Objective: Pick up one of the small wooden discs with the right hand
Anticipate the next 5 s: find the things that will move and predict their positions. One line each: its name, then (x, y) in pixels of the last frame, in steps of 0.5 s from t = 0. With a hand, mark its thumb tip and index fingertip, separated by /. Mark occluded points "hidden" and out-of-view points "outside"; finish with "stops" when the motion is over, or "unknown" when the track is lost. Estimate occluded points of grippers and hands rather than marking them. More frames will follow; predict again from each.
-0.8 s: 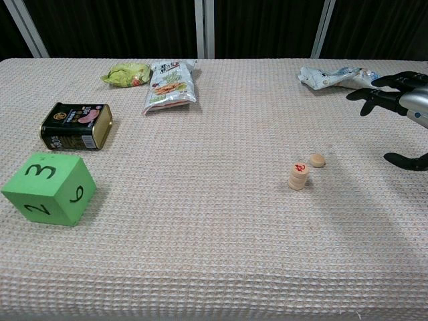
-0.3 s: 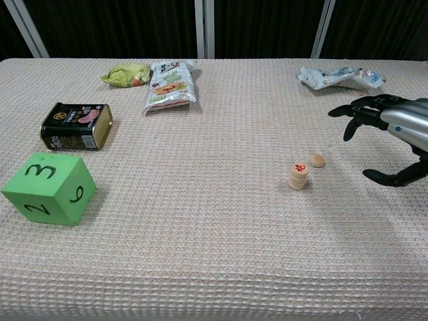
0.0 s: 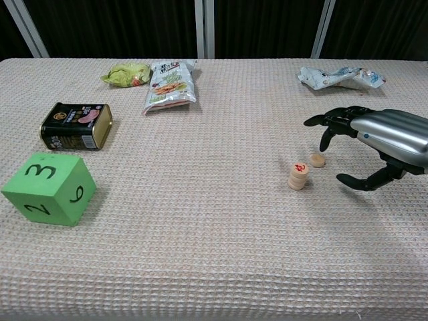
small wooden disc: (318, 160) (316, 159) (315, 155) (312, 153) (306, 150) (304, 148) (304, 148) (303, 136) (306, 148) (307, 164) (303, 165)
right robot hand: (337, 177)/(322, 150) (326, 179)/(311, 154) (319, 173)/(306, 150) (314, 155)/(303, 134) (313, 151)/(300, 128) (309, 153)/(295, 137) (308, 154)/(298, 143) (308, 142)/(297, 130) (312, 154)/(299, 142) (314, 170)/(300, 158) (310, 171)/(296, 160)

